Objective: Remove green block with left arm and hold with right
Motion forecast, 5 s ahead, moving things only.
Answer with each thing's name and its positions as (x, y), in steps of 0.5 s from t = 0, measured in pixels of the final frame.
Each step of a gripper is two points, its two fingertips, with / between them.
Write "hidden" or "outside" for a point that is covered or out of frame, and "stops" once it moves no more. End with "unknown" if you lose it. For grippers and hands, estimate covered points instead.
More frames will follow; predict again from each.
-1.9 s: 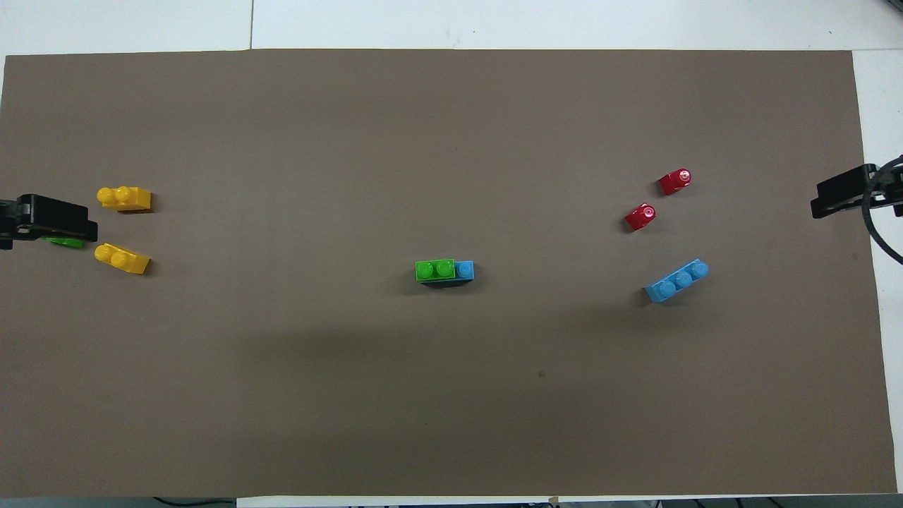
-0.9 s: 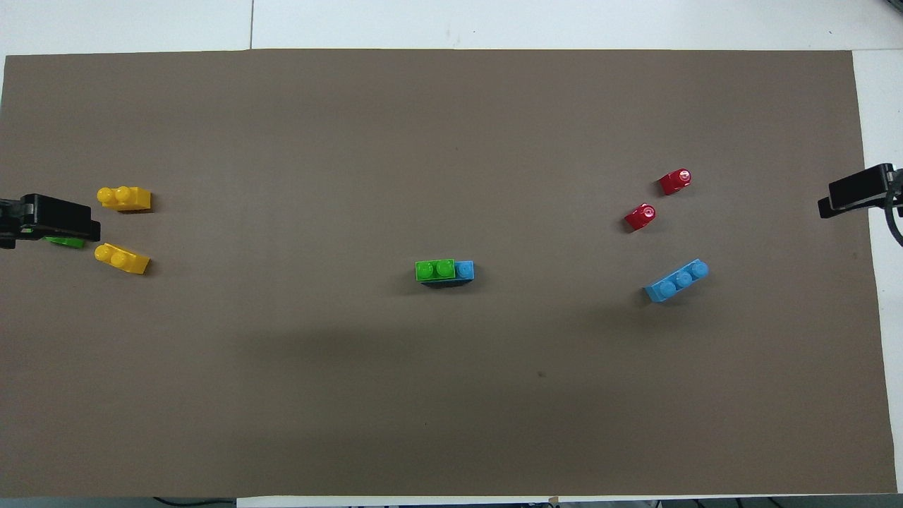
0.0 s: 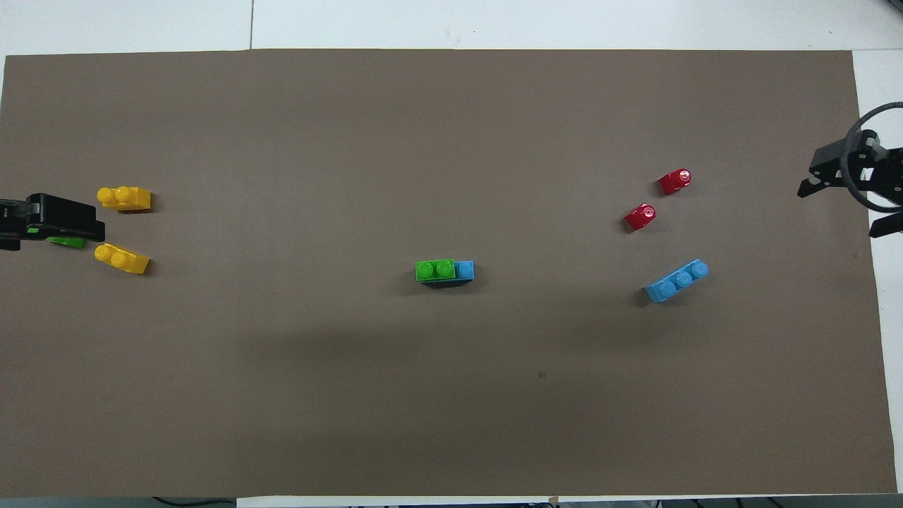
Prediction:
robot's left gripper: (94, 231)/(13, 240) (113, 229)/(38, 261) (153, 205)/(100, 262) (200, 207)/(165, 276) (226, 221)/(201, 292) (272, 230)/(258, 301) (314, 234)/(310, 301) (356, 236)/(357, 298) (375, 231)/(379, 291) (403, 246)/(409, 303) (405, 238)/(415, 294)
robot's right gripper: (872, 227)/(804, 190) (814, 240)/(775, 177) (746, 229)/(722, 163) (697, 202)/(679, 135) (657, 200)/(645, 135) (623, 225)/(617, 160) (573, 238)/(570, 176) (523, 289)/(511, 230) (503, 298)/(493, 242) (493, 292)/(486, 239) (479, 294)/(473, 243)

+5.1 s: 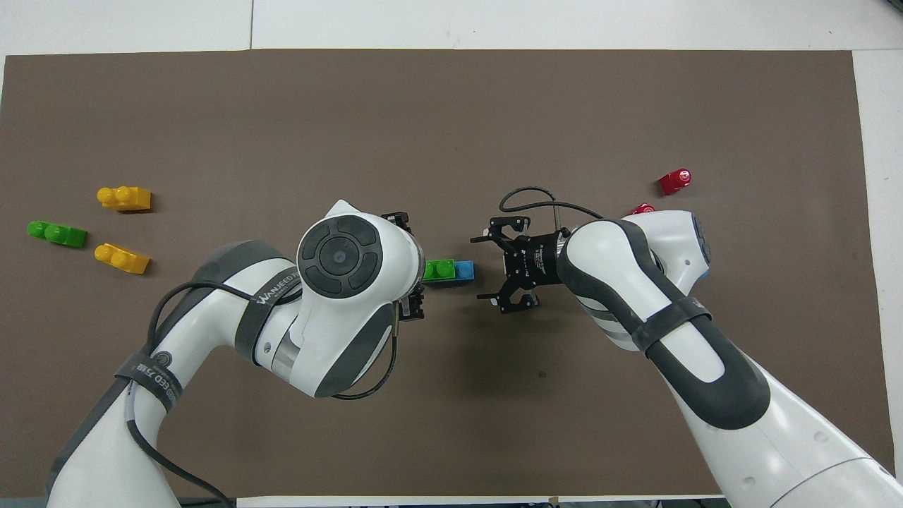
long blue block: (446, 272) (446, 272) (446, 272) (446, 272) (444, 265) (444, 261) stops
robot's left gripper: (406, 237)/(415, 293) (408, 235)/(417, 289) (416, 234)/(425, 287) (414, 232)/(425, 284) (416, 233)/(428, 284) (419, 235)/(432, 286) (421, 235)/(434, 285) (425, 240)/(436, 283) (426, 247)/(431, 266) stops
robot's right gripper: (479, 294)/(473, 243) (473, 291)/(468, 241) (463, 288)/(460, 238) (459, 285)/(456, 237) (455, 274)/(453, 247) (455, 267)/(454, 249) stops

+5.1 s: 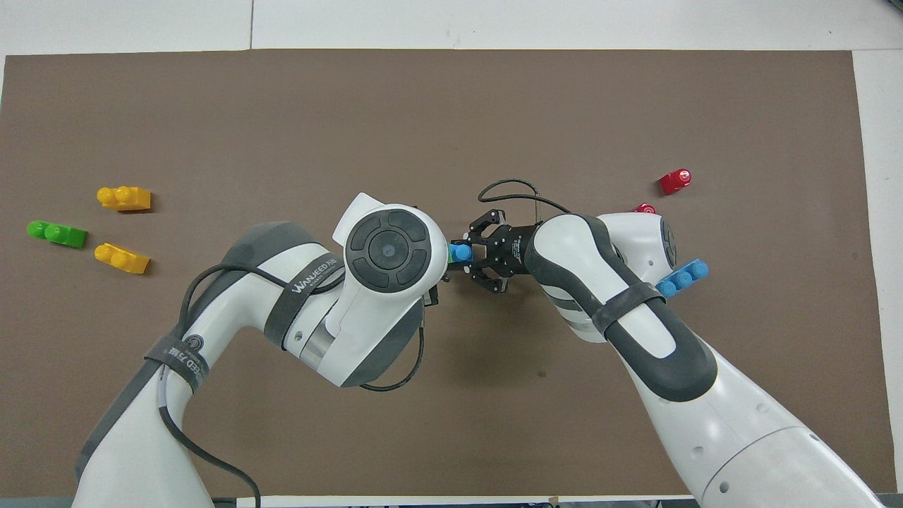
green block: hidden (395, 258) (319, 265) (245, 262) (181, 258) (171, 245) (182, 242) (188, 240) stops
long blue block: (444, 254) (444, 251) (465, 229) (534, 230) (595, 234) (613, 251) stops
robot's left gripper: (420, 245)/(425, 265) (384, 246)/(387, 270) (311, 248)/(305, 273) (229, 247)/(216, 268) (177, 240)/(163, 259) (165, 227)/(153, 244) (183, 225)/(171, 241) (187, 225)/(176, 240) (190, 222)/(179, 237) (198, 213)/(174, 245) (187, 192)/(156, 233)
robot's right gripper: (455, 262)/(454, 244) (455, 260)/(454, 241) (468, 237)/(468, 218) (535, 228)/(532, 208) (612, 240)/(608, 220) (627, 256)/(622, 238) (625, 262)/(620, 245) (622, 265)/(617, 248) (622, 265)/(617, 248) (632, 272)/(620, 231) (638, 254)/(625, 204)

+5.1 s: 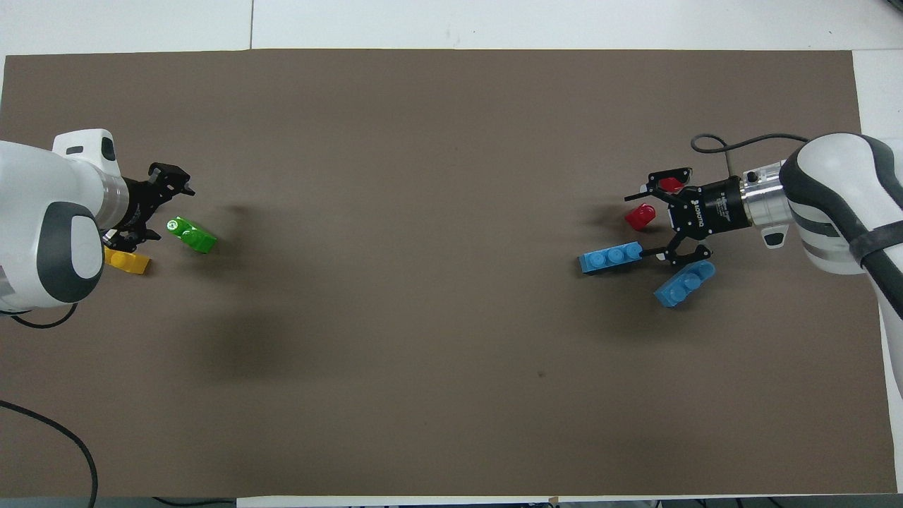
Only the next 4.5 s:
robot's left gripper: (184, 189)/(153, 231) (148, 156)/(113, 203) (120, 140)/(70, 182) (77, 199)/(2, 223) (70, 251)/outside (54, 243)/outside (64, 252)/outside (61, 255)/outside (56, 253)/outside (55, 252)/outside
robot's right gripper: (639, 250)/(625, 200) (673, 224)/(650, 171) (752, 204)/(704, 163) (862, 183)/(790, 178) outside/(841, 193) outside/(842, 220) outside/(838, 215) outside/(836, 214) outside/(837, 194) outside/(842, 193)

